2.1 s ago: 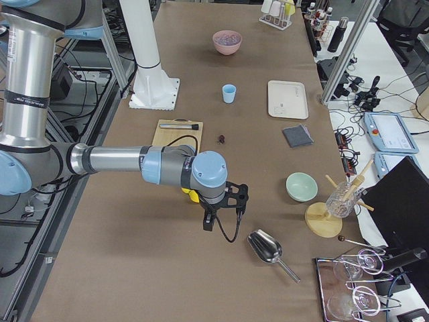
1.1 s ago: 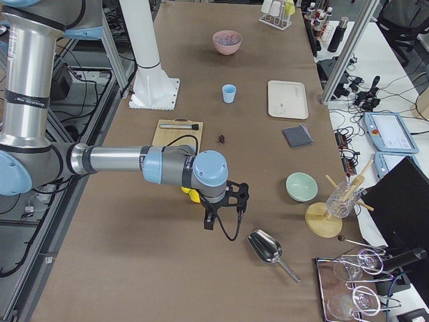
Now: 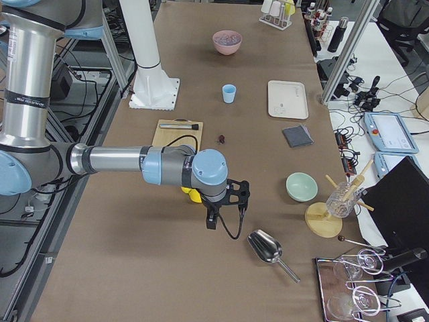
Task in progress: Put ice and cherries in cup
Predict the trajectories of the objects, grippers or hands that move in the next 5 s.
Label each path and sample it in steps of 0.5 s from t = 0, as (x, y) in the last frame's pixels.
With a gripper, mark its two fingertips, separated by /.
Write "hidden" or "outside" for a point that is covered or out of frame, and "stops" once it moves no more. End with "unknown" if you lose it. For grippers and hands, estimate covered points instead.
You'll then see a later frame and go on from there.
robot's left gripper: outside outside outside outside outside outside outside outside (252, 5)/(248, 10) (250, 10)/(246, 14) (242, 24)/(239, 29)

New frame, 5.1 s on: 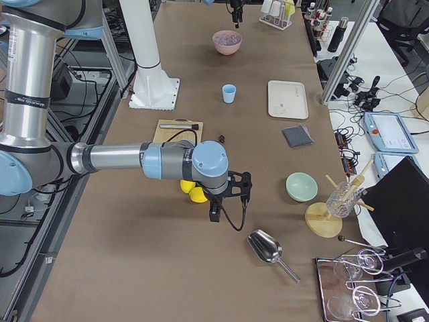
clear ice cube: (229, 44) (229, 44) (229, 44) (229, 44) (229, 44) (229, 44) (229, 44) (228, 43) (228, 41) (233, 36) (234, 51)
robot's left gripper: (241, 26)/(237, 31) (237, 31)/(233, 36) (234, 37)/(231, 43) (232, 40)/(228, 47) (231, 43)/(229, 48) (231, 45)/(229, 48) (230, 45)/(228, 49) (229, 46)/(228, 48) (228, 44)/(227, 45) (233, 37)/(232, 39) (239, 46)/(238, 46)

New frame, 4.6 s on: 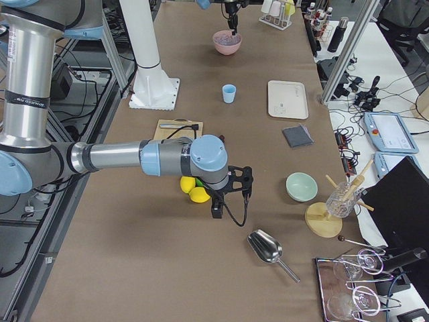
clear ice cube: (234, 35) (234, 53) (233, 68) (232, 76) (231, 84) hidden hidden hidden hidden hidden hidden
robot's left gripper: (234, 37)/(233, 39) (238, 49)/(238, 49) (231, 71)/(230, 72) (231, 81)/(231, 82) (232, 86)/(231, 87) (231, 87)/(231, 88) (233, 81)/(232, 84) (238, 58)/(235, 62) (239, 28)/(236, 33) (236, 22)/(233, 29) (235, 31)/(232, 38)
robot's right gripper: (222, 188)/(220, 213) (225, 187)/(223, 212) (226, 186)/(225, 211) (230, 182)/(230, 207) stops

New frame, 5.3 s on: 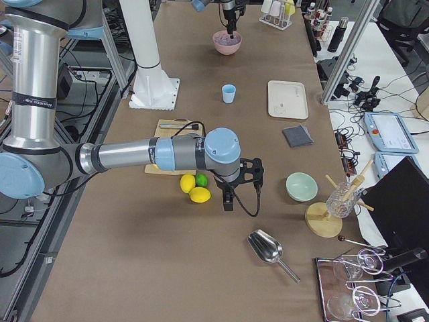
robot's left gripper: (234, 36)/(231, 44) (230, 39)/(226, 46) (227, 41)/(224, 48) (224, 44)/(220, 49) (222, 43)/(218, 48) (226, 44)/(222, 49) stops
robot's right gripper: (230, 182)/(230, 206) (230, 182)/(230, 206) (230, 181)/(231, 205) (230, 179)/(231, 204) (231, 178)/(232, 202) (234, 175)/(235, 199) (236, 173)/(238, 197) stops

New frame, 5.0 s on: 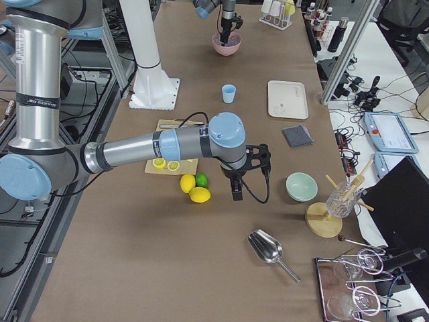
clear ice cube: (223, 44) (225, 41) (227, 38) (229, 39) (231, 49) (232, 59) (234, 68) (233, 75) (232, 81) (232, 85) hidden
robot's left gripper: (225, 46)/(222, 50) (224, 48)/(223, 50) (224, 46)/(223, 47) (232, 37)/(231, 38) (245, 35)/(244, 36) (244, 52)/(243, 52) (231, 74)/(230, 75) (231, 84)/(230, 85) (232, 87)/(231, 88) (232, 86)/(232, 89) (233, 75)/(231, 81)

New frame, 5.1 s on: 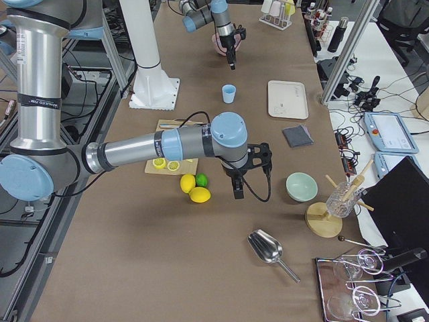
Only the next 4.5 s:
robot's left gripper: (234, 69)/(233, 75) (242, 40)/(241, 48) (241, 30)/(239, 39) (235, 26)/(233, 35) (230, 28)/(230, 36) (226, 33)/(227, 39) (228, 41)/(228, 47) (225, 42)/(225, 48) (220, 43)/(220, 48) (219, 43)/(219, 48)

